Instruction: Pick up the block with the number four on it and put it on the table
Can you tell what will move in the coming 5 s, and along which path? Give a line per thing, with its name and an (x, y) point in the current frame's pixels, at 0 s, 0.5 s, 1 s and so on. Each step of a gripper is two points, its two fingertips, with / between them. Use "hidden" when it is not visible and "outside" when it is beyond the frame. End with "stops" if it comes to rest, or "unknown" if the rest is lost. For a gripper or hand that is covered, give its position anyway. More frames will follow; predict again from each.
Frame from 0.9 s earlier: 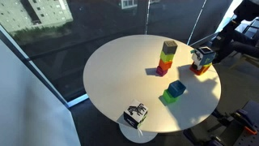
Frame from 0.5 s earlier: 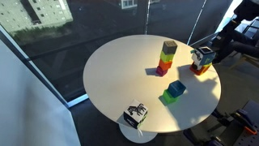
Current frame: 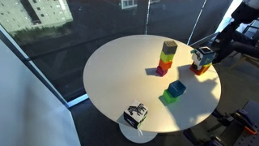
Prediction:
blue number four block: (204, 56) (204, 56) (204, 56) (204, 57) (203, 56) (202, 55) (197, 49) (190, 54) (184, 60) (177, 66) (177, 67)
gripper: (220, 41)/(213, 46) (217, 44)/(208, 50) (213, 49)/(203, 55) (212, 49)/(201, 55) (211, 52)/(201, 57) (207, 52)/(203, 54) (201, 47)/(200, 48) (192, 47)/(190, 48) (193, 48)/(185, 51) (200, 48)/(189, 53) (210, 47)/(198, 53)

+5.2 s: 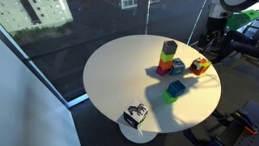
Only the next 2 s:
gripper: (214, 47)/(202, 53) (224, 44)/(212, 51) (238, 37)/(227, 44) (247, 34)/(237, 41) (248, 34)/(238, 42)

